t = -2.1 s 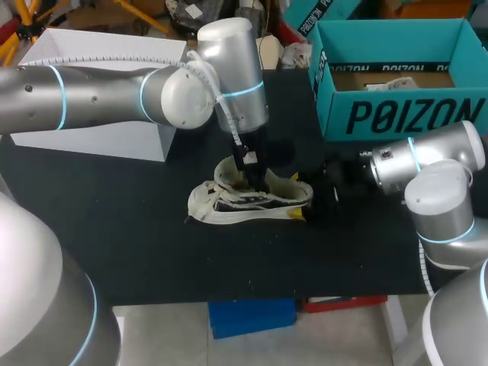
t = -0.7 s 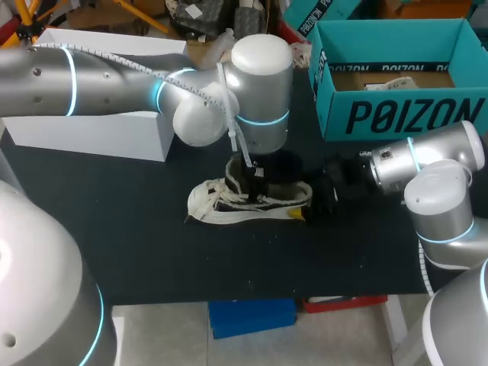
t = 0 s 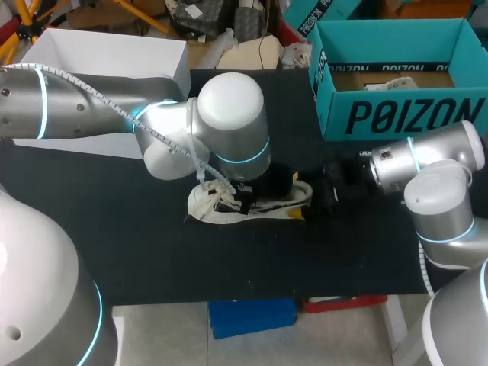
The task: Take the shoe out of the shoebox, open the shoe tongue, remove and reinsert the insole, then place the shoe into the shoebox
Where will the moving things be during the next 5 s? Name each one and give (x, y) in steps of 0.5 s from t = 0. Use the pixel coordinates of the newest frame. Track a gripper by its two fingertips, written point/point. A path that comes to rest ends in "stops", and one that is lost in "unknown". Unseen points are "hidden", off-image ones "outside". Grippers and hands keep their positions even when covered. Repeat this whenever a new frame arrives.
robot's left gripper: (260, 197)/(257, 209) (258, 194)/(255, 208) (258, 194)/(255, 206) (260, 197)/(260, 201) (262, 196)/(262, 199) (264, 192)/(264, 194) (266, 186)/(266, 187) (271, 183)/(271, 184) (272, 186)/(272, 187) (279, 186)/(275, 196) (288, 185)/(281, 201)

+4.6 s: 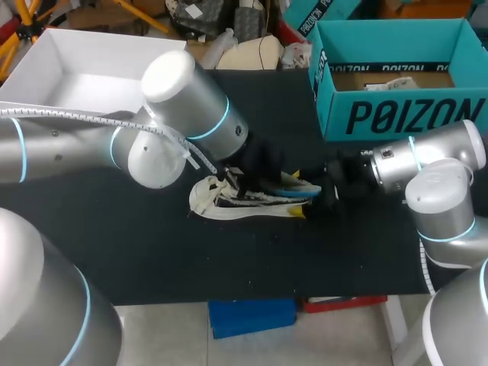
blue and white insole: (264, 191) (264, 191) (265, 189) (266, 188) (273, 178) (275, 167) (277, 156) (278, 148) (274, 150) (271, 142) (266, 136)
robot's left gripper: (280, 185)/(275, 198) (292, 185)/(286, 200) (301, 184)/(297, 195) (299, 185)/(298, 188) (305, 173)/(304, 177) (323, 144)/(323, 147) (305, 128)/(304, 131) (292, 119)/(291, 122) (286, 112)/(285, 114) (282, 98)/(281, 100) (273, 86)/(272, 88)

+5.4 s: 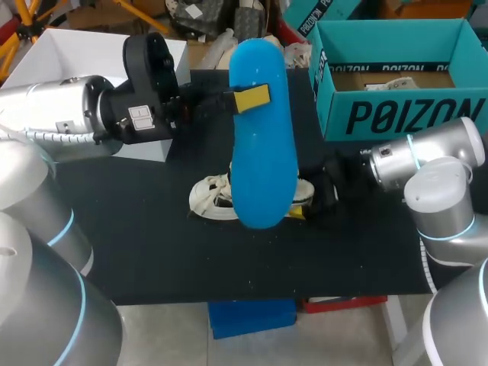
robot's right gripper: (288, 213)/(286, 186) (293, 213)/(292, 186) (299, 215)/(302, 187) (299, 214)/(302, 185) (294, 212)/(296, 183) (291, 212)/(292, 182) (288, 210)/(288, 181) (288, 209)/(287, 180) (291, 210)/(290, 180) (293, 213)/(293, 183) (295, 214)/(295, 185)

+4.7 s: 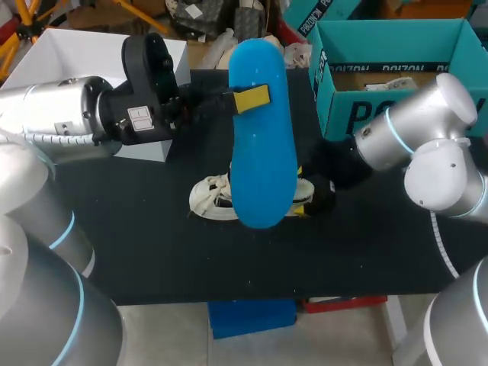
black and white sneaker: (251, 194) (251, 194) (251, 194) (251, 194) (251, 194) (251, 194) (251, 194) (251, 194) (252, 193) (259, 188) (265, 176)
robot's right gripper: (294, 213)/(294, 184) (295, 216)/(295, 186) (297, 214)/(297, 185) (299, 203)/(300, 173) (291, 191)/(292, 160) (275, 187)/(275, 157) (262, 187)/(262, 159) (258, 195)/(259, 168) (257, 188)/(258, 180) (259, 185)/(259, 184) (277, 166)/(277, 165)

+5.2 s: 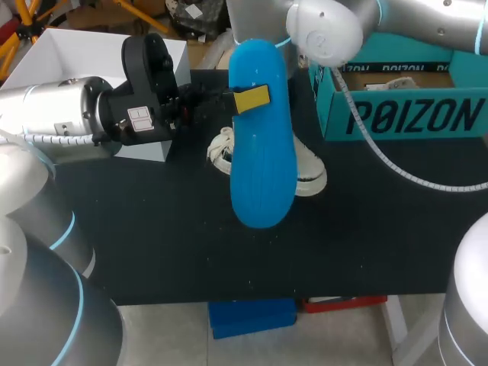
black and white sneaker: (268, 159) (272, 143) (271, 149) (269, 162) (269, 167) (268, 172) stops
robot's right gripper: (280, 150)/(281, 150) (289, 133)/(289, 132) (291, 145)/(292, 145) (286, 160)/(286, 160) (285, 174)/(286, 174) (273, 171)/(291, 172) (255, 148)/(293, 152) (260, 142)/(294, 148) (260, 131)/(292, 142) (274, 118)/(294, 137) (281, 119)/(290, 141)

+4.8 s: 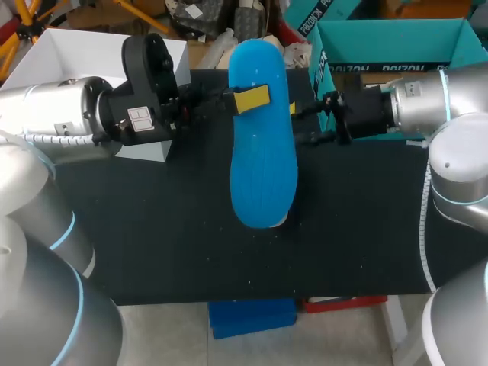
blue and white insole: (263, 136) (263, 136) (266, 131) (274, 120) (276, 130) (274, 130) (274, 146) (272, 161) (269, 177) (267, 188) (265, 179)
robot's left gripper: (268, 89)/(268, 91) (268, 89)/(268, 91) (270, 89)/(269, 91) (278, 96)/(278, 101) (280, 125)/(279, 130) (278, 128)/(277, 133) (280, 143)/(278, 147) (270, 196)/(269, 200) (268, 224)/(268, 227) (273, 219)/(273, 221) (267, 208)/(267, 210)

